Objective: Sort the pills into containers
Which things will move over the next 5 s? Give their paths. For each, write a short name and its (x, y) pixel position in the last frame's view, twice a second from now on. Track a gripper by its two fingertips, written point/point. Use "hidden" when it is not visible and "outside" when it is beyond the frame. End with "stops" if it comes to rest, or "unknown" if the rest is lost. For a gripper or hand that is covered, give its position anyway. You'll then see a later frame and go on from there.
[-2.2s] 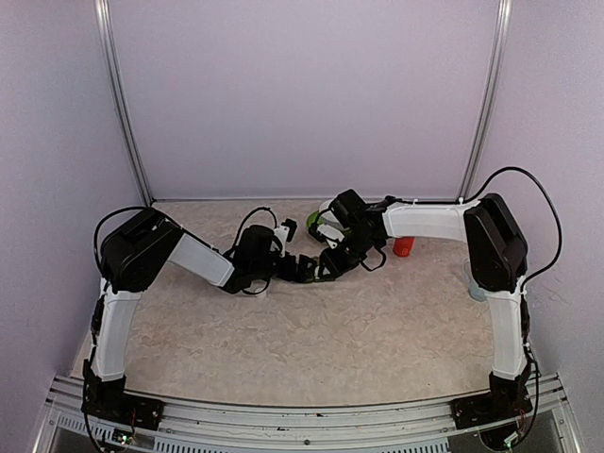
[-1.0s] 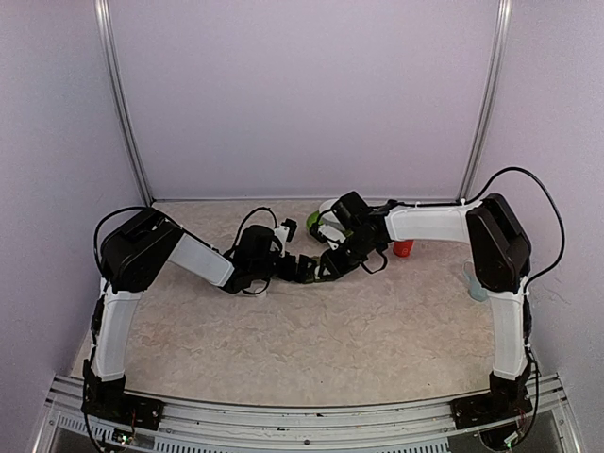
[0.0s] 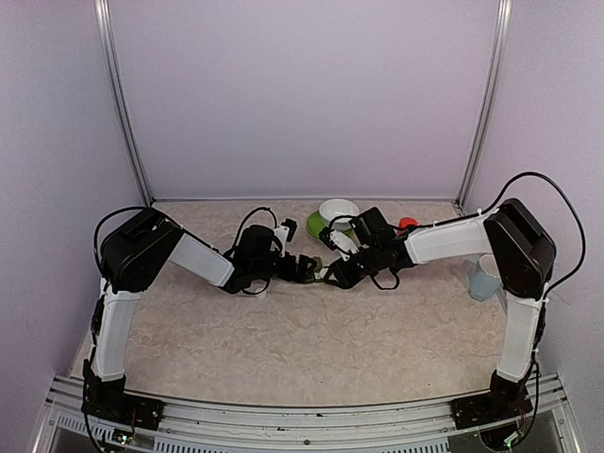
white pill bottle: (329, 274) (328, 272) (334, 262) (349, 244) (371, 226) (377, 225) (375, 231) (374, 233) (374, 233) (370, 235) (358, 240)
robot's left gripper: (288, 256)/(315, 264) (288, 256)/(315, 264) (288, 256)/(315, 264) (283, 255)/(310, 261) (272, 242)/(300, 247) (249, 258)/(283, 264) (245, 279)/(273, 284) (251, 291)/(274, 296) (254, 292)/(267, 295) (258, 291)/(268, 294) (278, 257)/(287, 260)
robot's right gripper: (326, 280)/(333, 275) (322, 277)/(329, 271) (326, 276)/(333, 270) (337, 249)/(344, 241) (368, 225)/(377, 214) (366, 233)/(374, 222) (365, 237)/(374, 226) (365, 240)/(373, 229) (365, 240)/(373, 229) (363, 239)/(371, 229) (351, 246)/(358, 235)

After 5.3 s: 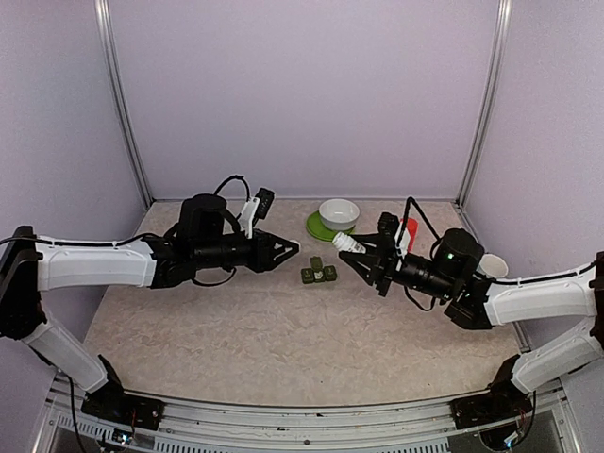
white pill bottle: (349, 244) (335, 250) (334, 248) (332, 249) (330, 249) (323, 246) (322, 243) (323, 240) (317, 239) (311, 239) (311, 238)
white bottle cap: (294, 246) (310, 239) (316, 241) (317, 241) (316, 242) (311, 239) (310, 236) (310, 232) (304, 232) (297, 232) (297, 231)
robot's left gripper: (290, 246)/(297, 249) (308, 239)/(311, 242) (314, 240)/(316, 241) (316, 241)/(317, 243) (316, 243)/(318, 243) (316, 249)/(319, 249) (302, 232)/(306, 233) (303, 230)/(309, 229) (306, 229)/(312, 228) (305, 228)/(310, 227) (299, 223)/(305, 221)
robot's right gripper: (341, 253)/(347, 241) (327, 260)/(333, 246) (325, 257)/(331, 244) (321, 259)/(327, 245) (318, 258)/(326, 243) (312, 256)/(321, 241) (314, 251)/(323, 237) (311, 247)/(321, 234) (303, 246)/(313, 234) (294, 250)/(303, 238) (300, 246)/(310, 235)

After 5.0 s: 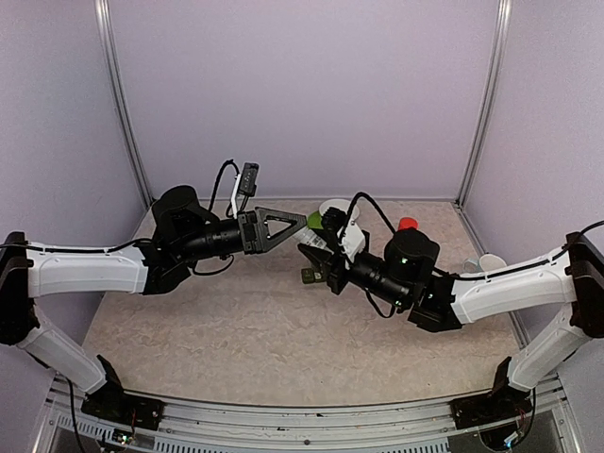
white pill bottle: (311, 238) (311, 237) (311, 235) (303, 240) (297, 248) (311, 238) (313, 239) (297, 243) (293, 250) (305, 243) (310, 240)
white bottle cap: (297, 231) (297, 230) (298, 228) (292, 235) (284, 243) (299, 232) (301, 232) (285, 237) (280, 244) (293, 237) (298, 234)
robot's left gripper: (298, 222)/(305, 221) (298, 222)/(305, 220) (298, 222)/(304, 221) (294, 226)/(301, 224) (294, 226)/(301, 225) (284, 223)/(294, 221) (295, 230)/(304, 229) (294, 228)/(303, 226) (291, 229)/(302, 227) (293, 230)/(301, 226) (298, 231)/(302, 229)
robot's right gripper: (300, 246)/(310, 234) (302, 244)/(312, 233) (301, 241)/(311, 230) (292, 246)/(302, 235) (285, 257)/(293, 245) (303, 248)/(312, 235) (301, 243)/(311, 231) (288, 252)/(297, 240) (286, 257)/(294, 245) (297, 247)/(306, 234) (300, 246)/(309, 233)

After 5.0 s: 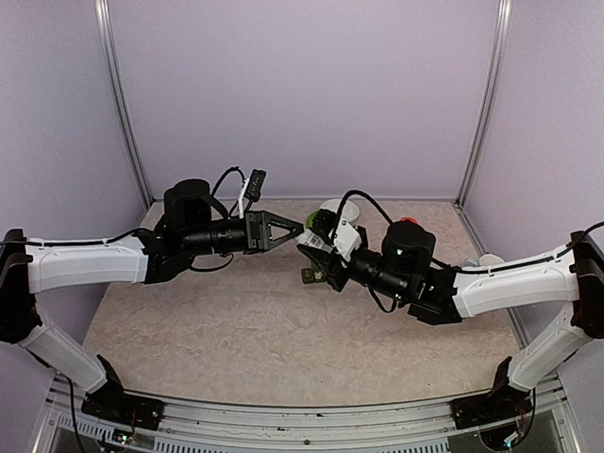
white pill bottle: (311, 240) (307, 241) (308, 242) (305, 245) (305, 245) (281, 235) (247, 235) (227, 232) hidden hidden hidden
white bottle cap: (298, 234) (296, 233) (298, 232) (294, 237) (293, 238) (270, 228) hidden hidden hidden hidden hidden
robot's left gripper: (298, 231)/(302, 229) (296, 231)/(299, 230) (297, 231)/(299, 230) (300, 235)/(302, 236) (299, 235)/(301, 235) (275, 219)/(279, 219) (230, 227)/(239, 225) (220, 226)/(230, 224) (210, 231)/(220, 231) (208, 237)/(220, 236) (202, 233)/(228, 232)
robot's right gripper: (300, 246)/(309, 233) (297, 246)/(305, 237) (298, 245)/(304, 239) (297, 248)/(301, 243) (297, 248)/(301, 243) (305, 255)/(323, 240) (336, 245)/(361, 228) (346, 255)/(373, 238) (347, 258)/(374, 242) (345, 261)/(372, 245) (341, 259)/(369, 244)

